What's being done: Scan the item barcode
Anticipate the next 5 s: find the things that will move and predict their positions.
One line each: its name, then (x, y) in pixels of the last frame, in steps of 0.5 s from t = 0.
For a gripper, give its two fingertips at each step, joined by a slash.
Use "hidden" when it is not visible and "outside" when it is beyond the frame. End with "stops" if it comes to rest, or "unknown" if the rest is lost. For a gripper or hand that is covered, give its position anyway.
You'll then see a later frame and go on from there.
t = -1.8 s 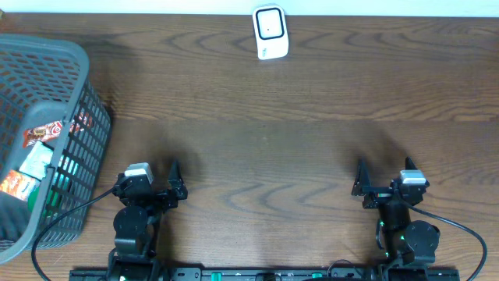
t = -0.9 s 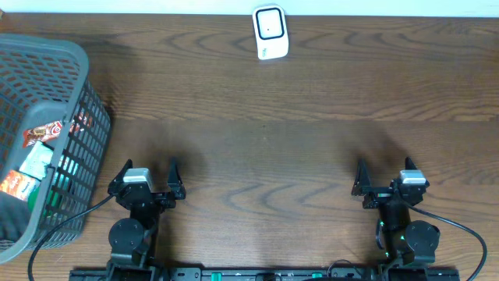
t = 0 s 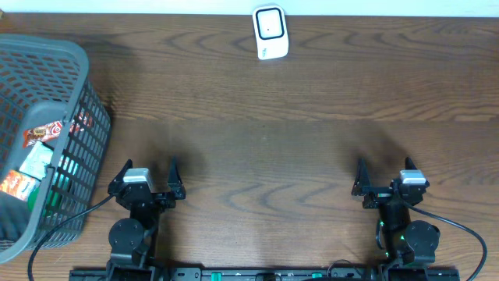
robot's left gripper: (132, 161)/(173, 159) (132, 161)/(173, 159) (132, 161)/(173, 159) (132, 161)/(173, 159) (132, 161)/(173, 159) (145, 160)/(185, 163) (144, 146)/(187, 150) (157, 127)/(199, 139) (159, 134)/(200, 144) (141, 118)/(188, 126) (101, 79)/(155, 76)

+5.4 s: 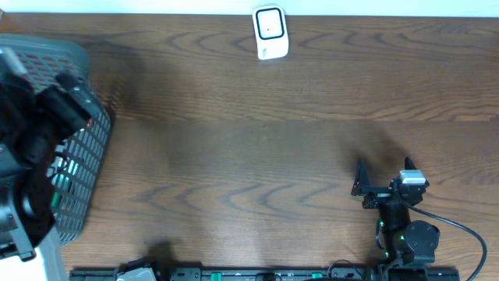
robot's left gripper: (31, 109)/(80, 79) outside/(38, 86) outside/(9, 94) outside/(12, 113) (14, 196)/(27, 153) (29, 226)/(40, 185) (26, 222)/(36, 181) (37, 224)/(45, 185) (51, 223)/(58, 196) (50, 208)/(55, 183) outside

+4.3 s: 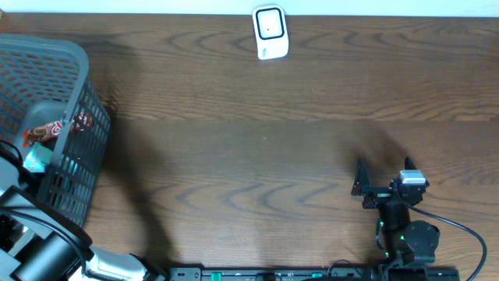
green-lidded white jar: hidden hidden hidden (167, 84) (230, 124) (239, 143) hidden (239, 144) stops
robot's left gripper: (52, 220)/(58, 196) (4, 143)/(5, 113) (35, 85)/(37, 58) (184, 73)/(203, 58) (221, 130)/(243, 136) (237, 130)/(252, 147) (231, 138)/(249, 164) (205, 68)/(242, 96) outside/(22, 115) (29, 181)/(44, 145) (44, 183)/(60, 152)

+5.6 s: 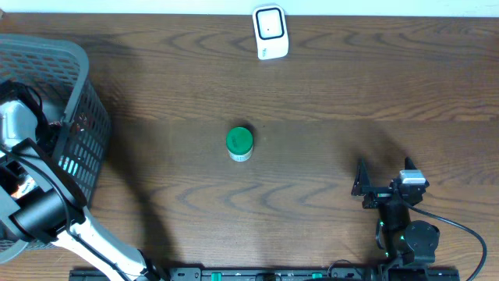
light teal wipes packet: (48, 165) (48, 165) (101, 142) (172, 111) (243, 79) (272, 110) (279, 134) stops
robot's left gripper: (46, 179)/(60, 150) (50, 171)/(58, 155) (16, 152)/(24, 133) (45, 71)/(55, 53) (238, 78)/(256, 72) (282, 127)/(299, 127) (266, 129)/(292, 133) (241, 29)/(289, 41) (10, 108)/(32, 62) (20, 124)/(24, 83) (42, 129)/(45, 94)

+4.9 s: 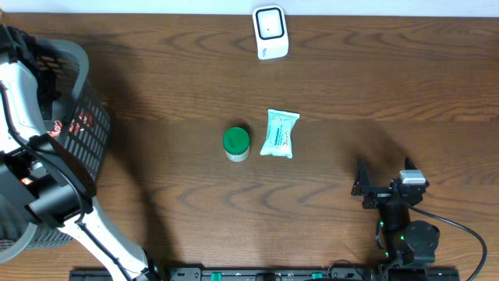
red candy bar: (57, 130) (58, 123) (60, 120) (61, 119) (62, 123) (117, 94) (173, 64) (278, 110) (330, 118) stops
small orange packet: (19, 187) (20, 181) (22, 178) stops
grey plastic basket: (47, 144) (48, 138) (48, 134) stops
robot's left gripper: (42, 129)/(44, 93) (44, 134)/(46, 100) (48, 137)/(50, 104) (56, 140)/(58, 114) (54, 142)/(55, 136) (6, 111)/(5, 103) (133, 47)/(135, 40) (284, 89)/(290, 86) (300, 127)/(306, 127) (292, 118)/(300, 119) (142, 29)/(153, 25)

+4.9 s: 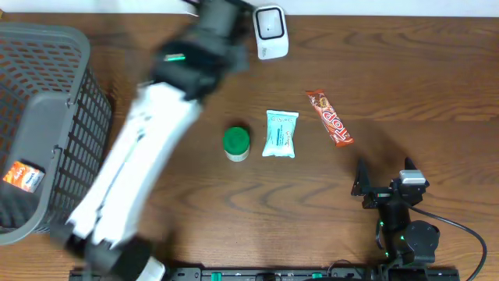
small orange packet: (23, 176) (23, 176) (23, 176) (23, 176) (23, 176) hidden hidden hidden (73, 59) hidden hidden
robot's left gripper: (196, 40)/(206, 38) (5, 113)/(27, 85) (3, 179)/(12, 151) outside outside/(16, 164) (13, 194)/(32, 160) (28, 189)/(38, 172) outside (91, 81)/(99, 66) (175, 101)/(186, 87) (186, 132)/(189, 120)

